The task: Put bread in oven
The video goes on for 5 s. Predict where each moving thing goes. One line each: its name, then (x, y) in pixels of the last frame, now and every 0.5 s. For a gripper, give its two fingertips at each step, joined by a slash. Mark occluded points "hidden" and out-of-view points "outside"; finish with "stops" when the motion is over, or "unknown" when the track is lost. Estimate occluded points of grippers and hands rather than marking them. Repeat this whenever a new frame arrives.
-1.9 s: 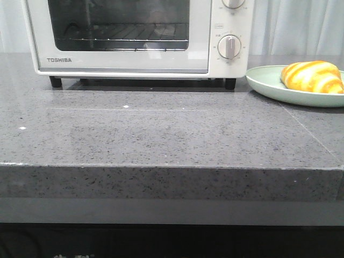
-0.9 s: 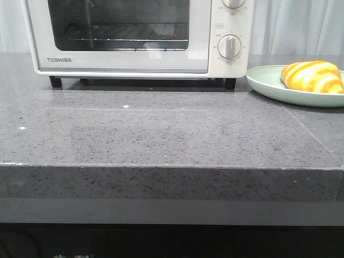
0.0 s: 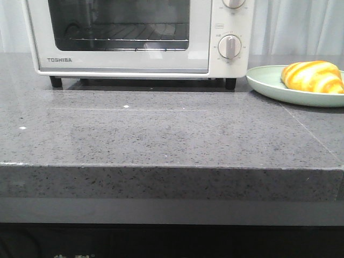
oven door with glass window: (119, 31) (119, 31) (119, 31) (119, 31) (119, 31) (119, 32) (114, 34) (111, 70) (110, 88) stops
robot's right gripper: outside outside outside outside outside outside outside outside outside (321, 66)/outside (302, 85)/(335, 87)

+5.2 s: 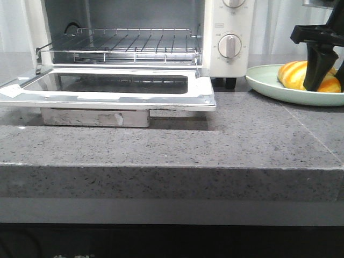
yellow croissant: (310, 77) (317, 61) (328, 3) (245, 16) (175, 26) (151, 25) (146, 30) stops
robot's right gripper: (307, 87)/(332, 88) (319, 69)/(343, 69) outside (253, 22)/(279, 25) (171, 26)/(196, 28) (140, 27)/(163, 32) (130, 34)/(164, 38) (156, 11)/(197, 13) outside outside outside

